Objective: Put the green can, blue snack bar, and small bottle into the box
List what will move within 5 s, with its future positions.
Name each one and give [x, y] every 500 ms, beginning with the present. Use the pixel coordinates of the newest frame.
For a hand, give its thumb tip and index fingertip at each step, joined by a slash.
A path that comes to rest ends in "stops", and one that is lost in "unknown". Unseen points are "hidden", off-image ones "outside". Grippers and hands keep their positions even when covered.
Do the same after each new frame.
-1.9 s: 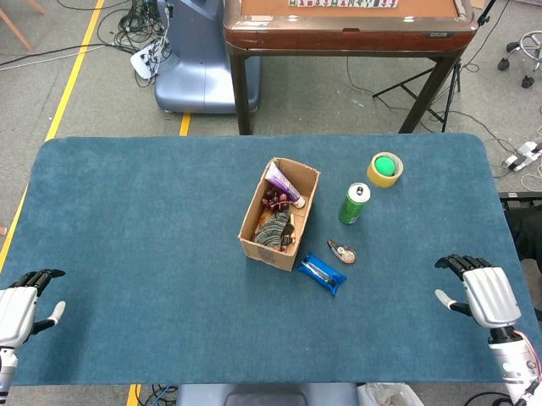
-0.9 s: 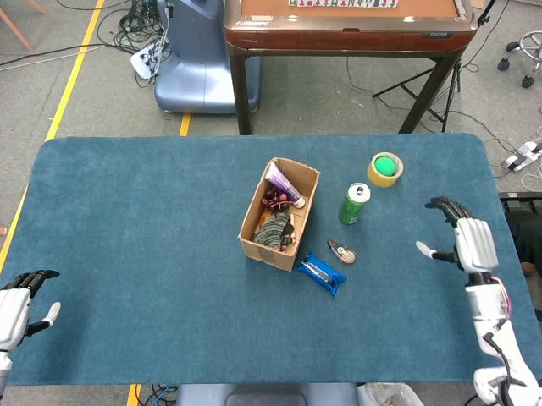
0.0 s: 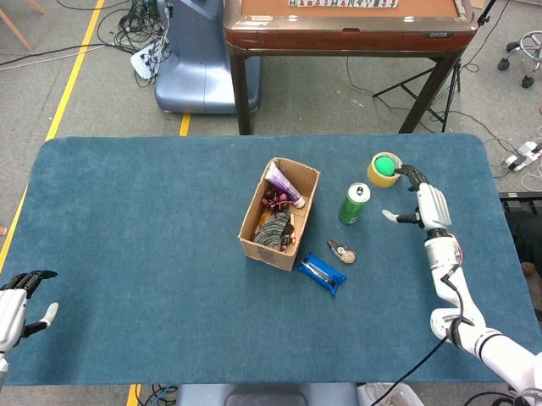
green can: [354, 204] [354, 204] [354, 204] [354, 204] [355, 200] [345, 188] [323, 182] [302, 184] [296, 211] [293, 222] [292, 224]
left hand: [56, 304]/[58, 274] [53, 303]/[54, 273] [50, 303]/[50, 273] stops
right hand: [383, 211]/[395, 171] [361, 215]/[368, 174] [348, 214]/[354, 176] [348, 212]/[353, 180] [348, 208]/[354, 181] [337, 202]/[341, 173] [315, 197]/[318, 166] [293, 200]/[292, 170] [291, 214]/[280, 166] [317, 232]/[300, 195] [342, 262]/[322, 237]

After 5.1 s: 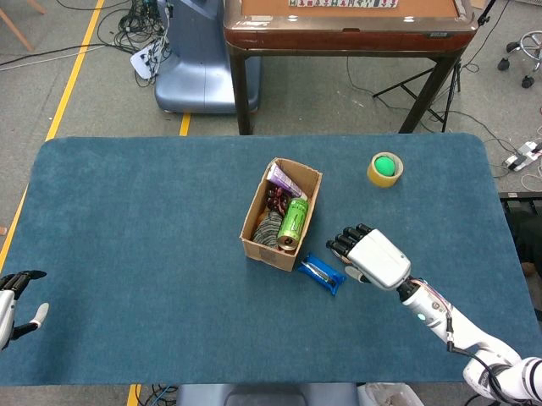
blue snack bar: [322, 273] [322, 273] [322, 273] [322, 273] [322, 273] [322, 273] [326, 280] [338, 297] stops
left hand: [47, 304]/[47, 274] [46, 304]/[46, 273] [45, 303]/[45, 273] [41, 303]/[41, 273] [37, 303]/[36, 273] [34, 303]/[32, 273] stops
right hand: [346, 268]/[327, 245] [353, 267]/[339, 254] [344, 264]/[330, 252] [328, 262]/[315, 250] [321, 262]/[307, 250] [318, 264]/[305, 254] [326, 268]/[314, 261] [345, 275]/[337, 272] [355, 273]/[349, 270] [361, 289]/[336, 267] [360, 305]/[328, 279]

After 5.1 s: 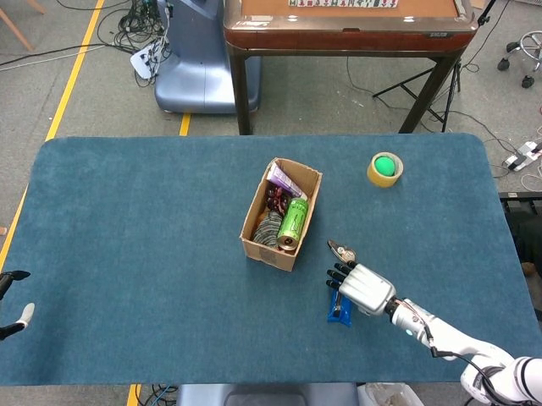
blue snack bar: [340, 300] [340, 300] [343, 302] [346, 286] [330, 243] [307, 218] [290, 210] stops
right hand: [359, 308]/[327, 282] [353, 308]/[321, 286] [348, 305]/[322, 289] [348, 294]/[325, 272] [334, 255]/[311, 228] [312, 228]/[294, 199] [304, 222]/[284, 188] [333, 235]/[312, 203] [372, 245]/[358, 226] [385, 243]/[380, 244] [379, 244]/[374, 242]

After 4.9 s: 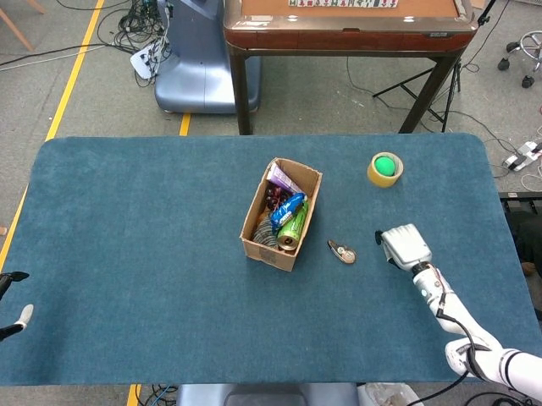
small correction tape dispenser: [342, 252] [342, 252] [341, 253] [337, 259] [332, 265] [328, 267] stops
left hand: [31, 304]/[30, 275] [29, 304]/[27, 275] [28, 304]/[25, 274] [27, 304]/[25, 274] [27, 304]/[25, 274] [25, 304]/[23, 274] [23, 304]/[21, 274] [23, 304]/[20, 274] [17, 304]/[13, 274] [14, 304]/[9, 274] [11, 304]/[6, 274]
right hand: [383, 243]/[379, 243] [370, 246]/[362, 240] [361, 252]/[351, 246] [355, 260]/[343, 254] [351, 269]/[340, 265] [349, 276]/[337, 272] [346, 277]/[334, 275] [350, 275]/[338, 265] [345, 274]/[325, 256] [336, 271]/[313, 256] [333, 271]/[309, 258]

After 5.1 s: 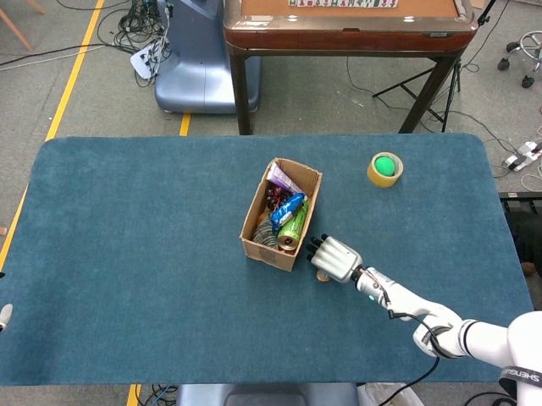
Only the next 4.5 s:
small correction tape dispenser: [325, 268] [325, 268] [325, 268] [326, 268] [328, 265] [324, 247] [316, 220] [302, 208] hidden [306, 201]
left hand: [10, 304]/[5, 274] [10, 304]/[5, 274] [9, 304]/[4, 274] [10, 304]/[5, 274] [11, 305]/[6, 275] [11, 305]/[7, 275] [12, 305]/[8, 275] [11, 306]/[7, 275] [15, 305]/[11, 275] [19, 303]/[17, 275]
right hand: [332, 271]/[308, 259] [333, 271]/[309, 260] [331, 271]/[309, 262] [332, 270]/[311, 262] [335, 268]/[315, 260] [331, 251]/[312, 241] [322, 224]/[304, 212] [305, 215]/[282, 190] [330, 222]/[304, 179] [373, 228]/[354, 180]

